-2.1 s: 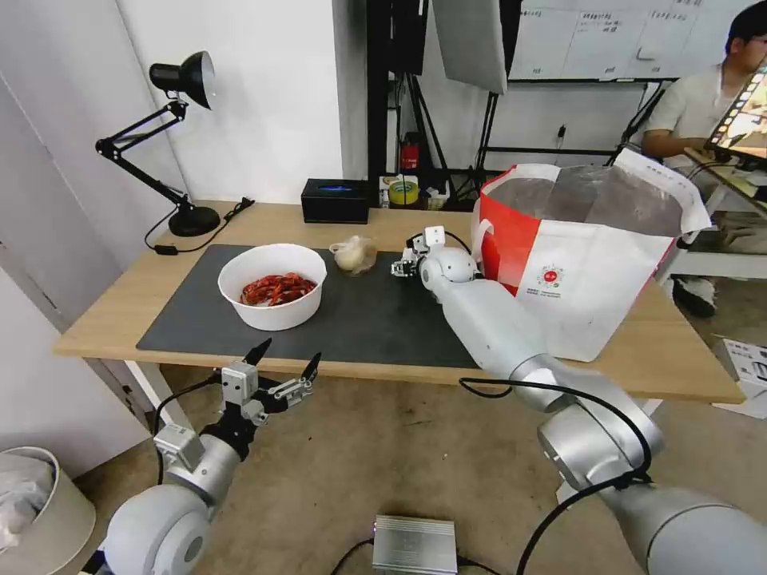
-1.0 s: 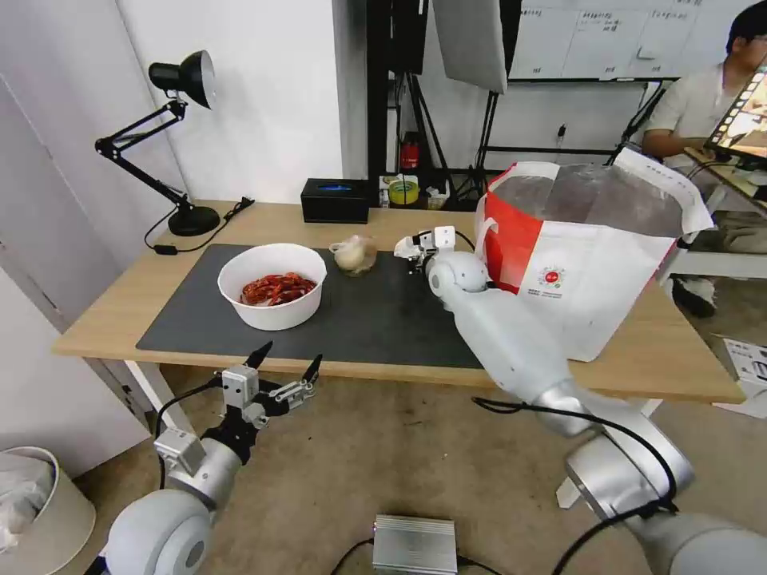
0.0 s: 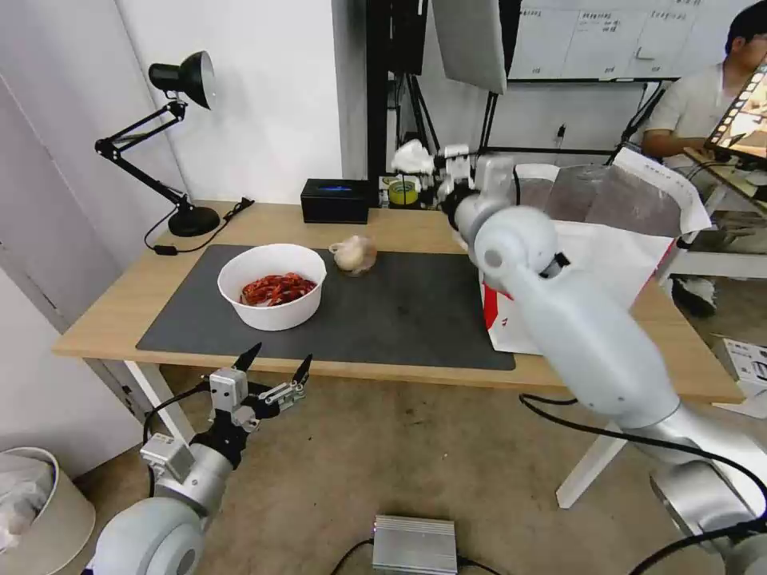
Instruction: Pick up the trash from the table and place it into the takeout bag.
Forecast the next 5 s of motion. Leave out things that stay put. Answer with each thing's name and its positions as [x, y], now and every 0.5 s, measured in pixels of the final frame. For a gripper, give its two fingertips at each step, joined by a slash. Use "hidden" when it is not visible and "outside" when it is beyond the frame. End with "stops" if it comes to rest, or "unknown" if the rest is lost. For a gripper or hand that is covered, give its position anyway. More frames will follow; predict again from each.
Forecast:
crumpled white tissue: [411, 158] [463, 142] [514, 138] [552, 177] [552, 183] hidden hidden hidden hidden hidden hidden
robot's left gripper: [260, 347]/[313, 358] [246, 347]/[301, 356] [248, 346]/[303, 356] [250, 343]/[305, 353] [248, 345]/[305, 356] [244, 349]/[303, 360] [245, 346]/[303, 358] [246, 344]/[303, 355] [240, 346]/[298, 357] [240, 350]/[297, 361] [246, 360]/[302, 371]
robot's right gripper: [421, 202]/[421, 202] [429, 133]/[429, 133] [541, 159]/[540, 159] [556, 197]/[556, 197] [573, 206]/[552, 203] [594, 208]/[542, 202] [574, 185]/[520, 177] [499, 219]/[452, 231] [479, 295]/[432, 317] [504, 335]/[451, 351] [509, 356]/[457, 370]

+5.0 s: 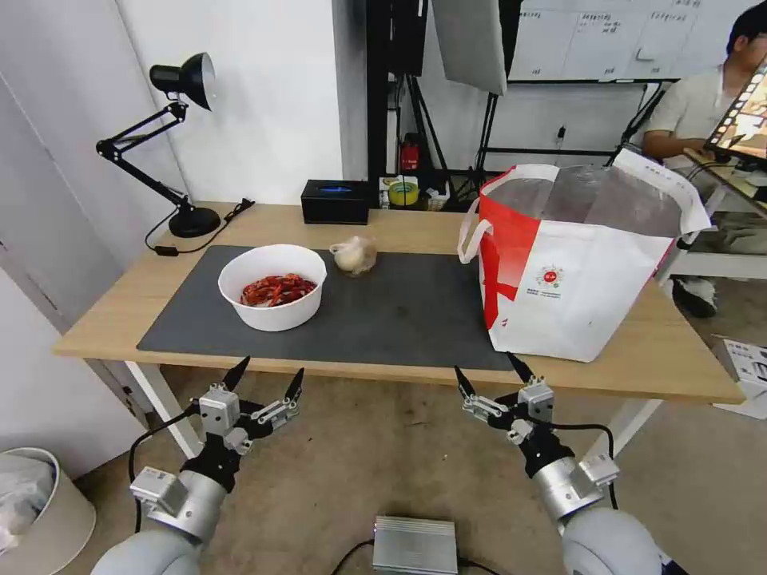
robot's left gripper: [246, 360]/[302, 371] [251, 364]/[306, 375] [255, 364]/[309, 376] [265, 368]/[316, 380] [260, 371]/[311, 383] stops
robot's right gripper: [509, 356]/[457, 370] [511, 362]/[460, 375] [502, 333]/[453, 344] [456, 277]/[413, 283] [418, 245]/[376, 250] [387, 229]/[347, 229] [379, 238]/[342, 238] [377, 246]/[341, 249] [372, 254]/[339, 257] [359, 260]/[345, 261] [362, 256]/[362, 256]

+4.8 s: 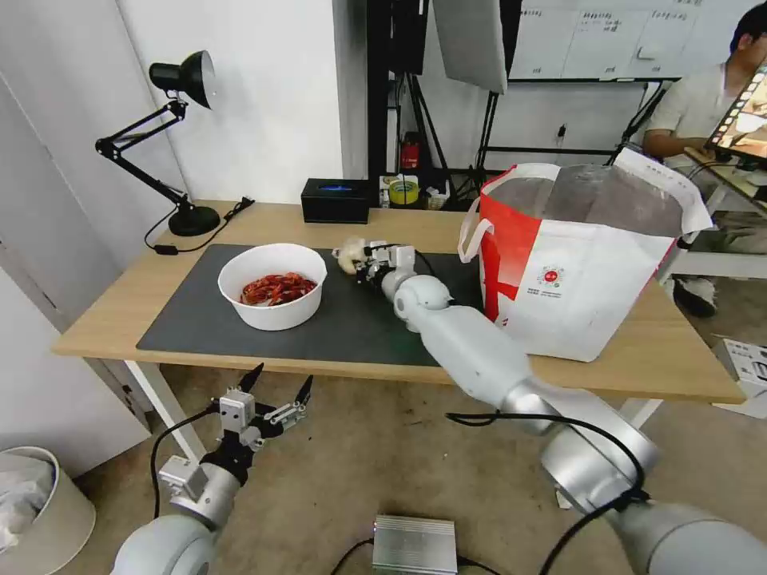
crumpled beige plastic wad: [352, 255] [383, 255] [437, 238] [513, 205] [571, 182] [559, 198] hidden hidden hidden hidden hidden
robot's left gripper: [261, 367]/[312, 378] [259, 367]/[312, 378] [264, 370]/[317, 382] [270, 371]/[323, 384] [270, 371]/[323, 383] [270, 370]/[323, 382] [269, 369]/[323, 381] [265, 366]/[319, 378] [262, 364]/[316, 376] [243, 361]/[299, 369] [243, 362]/[299, 370]
robot's right gripper: [357, 261]/[355, 261] [385, 263]/[385, 263] [443, 221]/[443, 221] [545, 157]/[544, 157] [575, 193]/[575, 193] [577, 192]/[564, 193] [601, 185]/[553, 188] [544, 170]/[488, 174] [477, 231]/[439, 249] [468, 292]/[426, 317] [487, 340]/[439, 359]

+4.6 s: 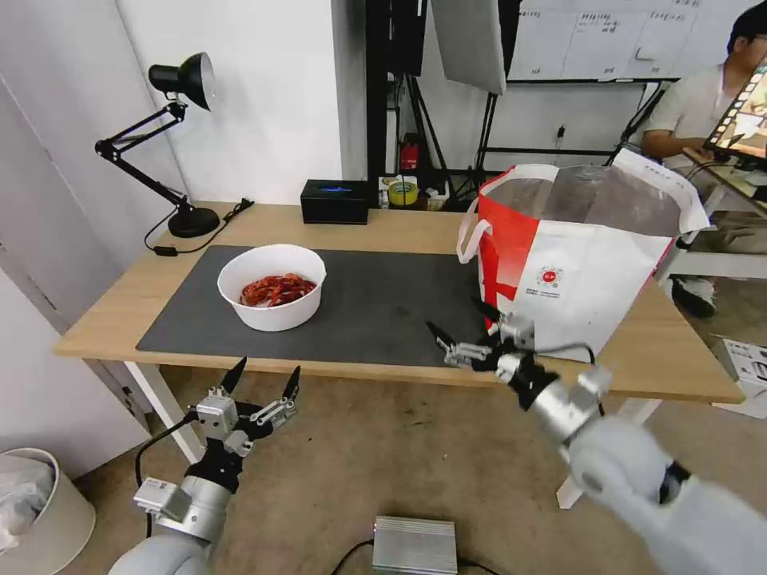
white bowl of crayfish shells: [272, 286] [272, 286] [272, 286] [272, 286] [272, 286] [272, 286] [272, 286] [272, 286] [271, 291] [273, 292] [286, 265]
robot's left gripper: [243, 361]/[299, 369] [243, 363]/[299, 371] [244, 363]/[300, 372] [213, 329]/[270, 334] [177, 262]/[230, 259] [192, 270]/[235, 262] [198, 284]/[240, 278] [201, 292]/[240, 286] [225, 291]/[240, 289] [231, 291]/[231, 291] [240, 241]/[240, 241]
robot's right gripper: [474, 304]/[430, 327] [490, 347]/[441, 365] [493, 357]/[444, 374] stops

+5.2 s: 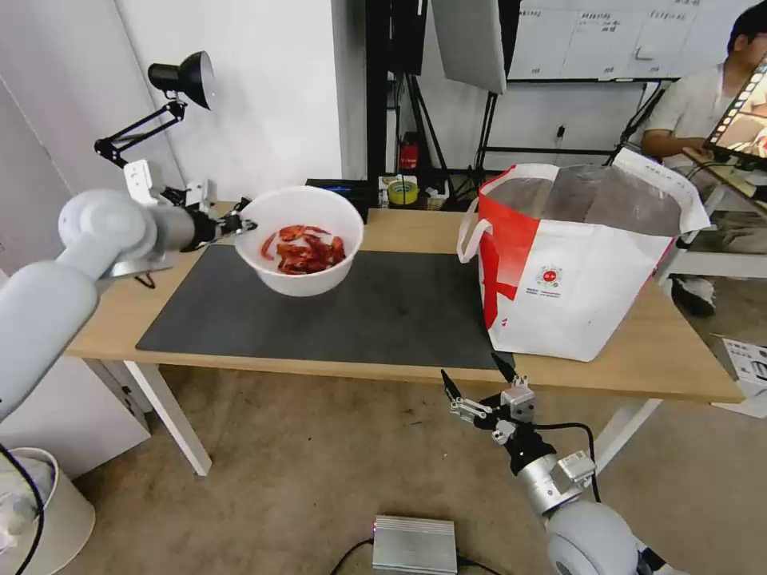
white bowl of crayfish shells: [298, 240] [367, 201] [430, 163] [487, 140] [539, 139] [559, 151] [562, 179] [560, 207] [547, 234] [545, 261] hidden
robot's left gripper: [253, 224]/[253, 224] [327, 190]/[327, 190] [369, 143]/[369, 143] [424, 125]/[424, 125] [489, 124]/[490, 124] [485, 139]/[485, 139] [509, 136]/[509, 135] [504, 177]/[504, 177] [494, 204]/[494, 204] [490, 195]/[512, 197] [471, 138]/[530, 140]

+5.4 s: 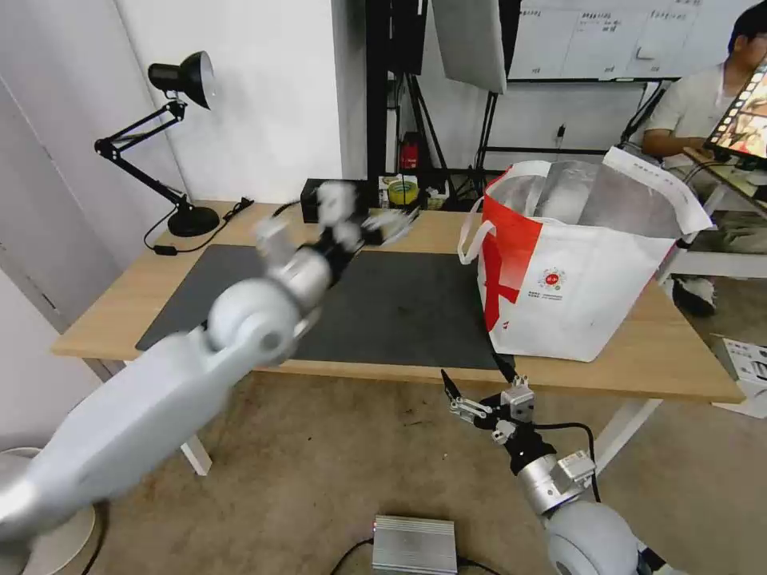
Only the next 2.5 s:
robot's left gripper: [372, 193]/[422, 200] [280, 262]/[329, 277] [233, 327]/[284, 337] [214, 347]/[265, 355] stops

